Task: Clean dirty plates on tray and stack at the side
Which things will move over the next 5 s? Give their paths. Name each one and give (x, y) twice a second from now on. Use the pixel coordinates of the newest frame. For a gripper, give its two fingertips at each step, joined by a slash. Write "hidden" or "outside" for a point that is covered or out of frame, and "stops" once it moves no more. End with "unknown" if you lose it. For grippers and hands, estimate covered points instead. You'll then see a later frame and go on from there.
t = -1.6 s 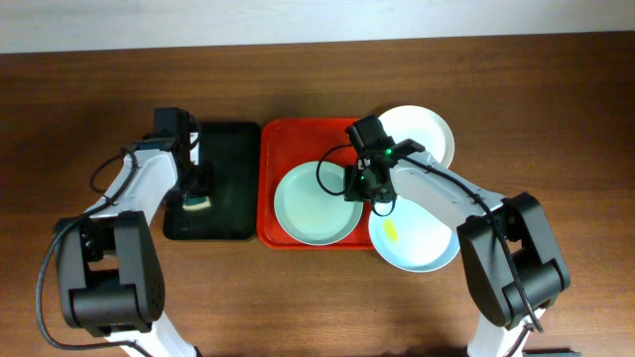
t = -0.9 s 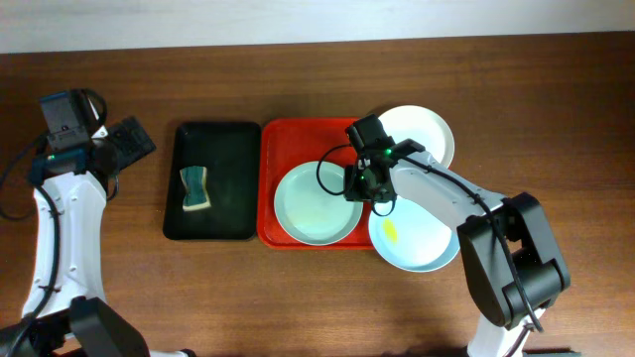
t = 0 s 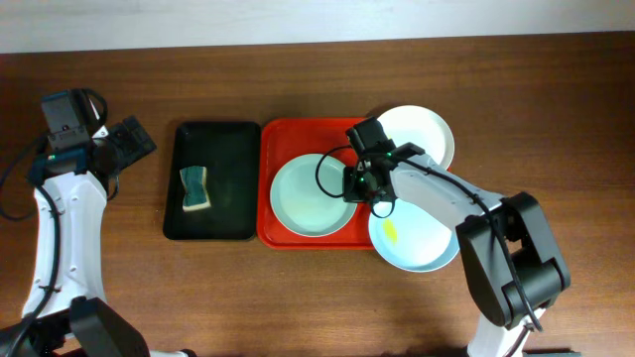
pale green plate: (314, 195) (313, 184) (313, 173) (255, 154) (226, 132) (216, 106) (208, 78) (221, 86) (278, 106) (406, 106) (518, 135)
robot's right gripper: (357, 193)/(357, 193) (361, 191)/(361, 191) (356, 170)/(356, 170) (300, 148)/(300, 148) (269, 127)/(269, 127) (259, 77)/(259, 77) (240, 67)/(240, 67) (246, 69)/(246, 69) (293, 99)/(293, 99) (477, 119)/(477, 119) (565, 179)/(565, 179)

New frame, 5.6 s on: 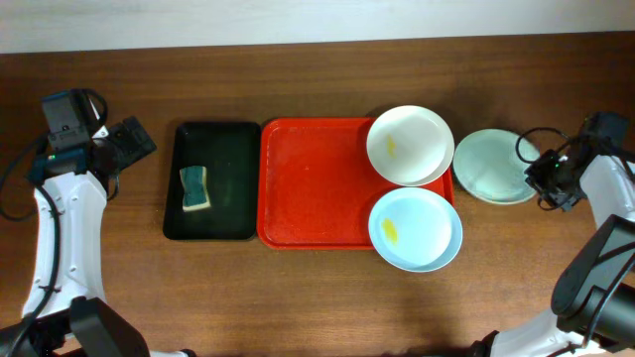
light blue plate: (415, 229) (415, 229) (415, 229) (415, 229) (396, 223) (334, 192) (319, 182) (321, 187) stops
robot's right gripper: (532, 183)/(540, 192) (489, 215)/(508, 227) (453, 231)/(474, 237) (458, 238)/(466, 240) (444, 238)/(445, 238) (374, 202)/(374, 202) (357, 201)/(357, 201) (353, 206)/(367, 213) (357, 190)/(381, 191) (365, 186)/(376, 186) (367, 186)/(369, 186)

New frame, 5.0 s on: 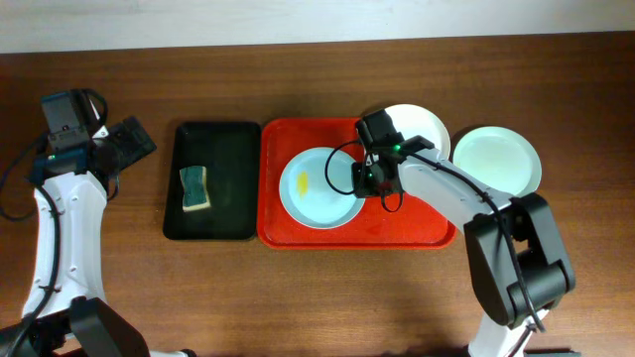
robot's left gripper: (95, 165)/(140, 138) (96, 165)/(140, 138) (95, 165)/(140, 138) (95, 165)/(140, 138) (95, 165)/(140, 138) (95, 165)/(140, 138) (95, 165)/(140, 138) (95, 165)/(140, 138) (95, 165)/(140, 138) (132, 188)/(168, 165) (180, 176)/(203, 172)

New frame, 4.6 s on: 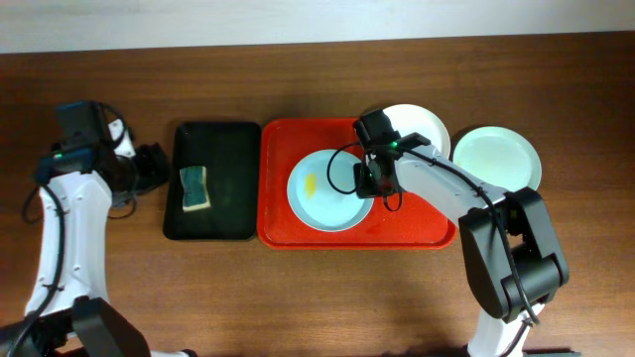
robot's left gripper: (144, 188)/(176, 171) (179, 176)/(208, 172) (183, 173)/(202, 171) (184, 181)/(204, 179) (186, 193)/(205, 189) (183, 193)/(198, 188) (183, 192)/(197, 189) (184, 192)/(196, 189) (187, 191)/(200, 188) (185, 190)/(199, 187) (188, 193)/(200, 191)

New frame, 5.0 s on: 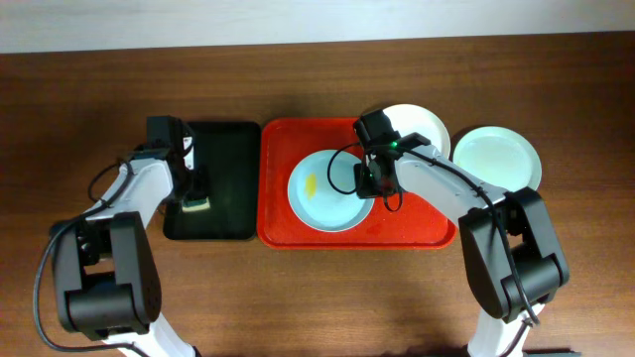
green and yellow sponge: (195, 189) (190, 186) (189, 159) (189, 159) (189, 159) (205, 158) (252, 167) (305, 179) (306, 184) (297, 178) (293, 163)
light blue plate: (330, 190) (330, 190) (330, 190) (328, 191) (324, 193) (322, 194) stops
robot's left gripper: (188, 193)/(200, 191) (191, 188)/(191, 188) (189, 157)/(189, 157) (189, 157)/(189, 157) (189, 157)/(189, 157) (200, 159)/(200, 159) (268, 149)/(268, 149) (307, 178)/(307, 178) (309, 186)/(309, 186) (288, 176)/(288, 176) (283, 140)/(283, 140)
robot's right gripper: (374, 187)/(375, 187) (374, 187)/(375, 187) (373, 188)/(376, 187) (372, 188)/(372, 188) (367, 189)/(368, 189) (365, 190)/(365, 190) stops

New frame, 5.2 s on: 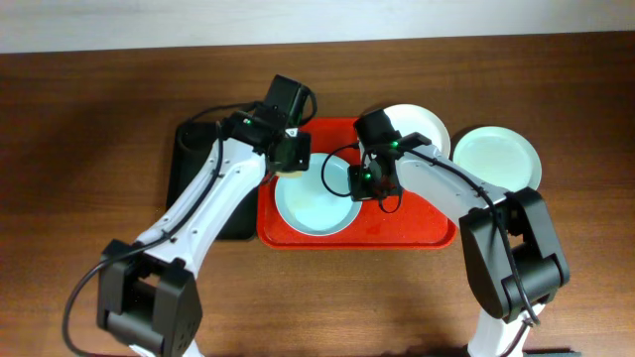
green and yellow sponge: (292, 157) (302, 182) (306, 194) (303, 187) (290, 160) (232, 156) (220, 162) (217, 170) (215, 176) (214, 182) (299, 177)
robot's left gripper: (289, 155)/(289, 155) (302, 185)/(302, 185) (310, 196)/(310, 196) (295, 195)/(295, 195) (279, 167)/(279, 167) (225, 153)/(225, 153) (211, 156)/(211, 156) (216, 176)/(216, 176) (207, 175)/(207, 175) (212, 183)/(212, 183) (297, 174)/(297, 174)

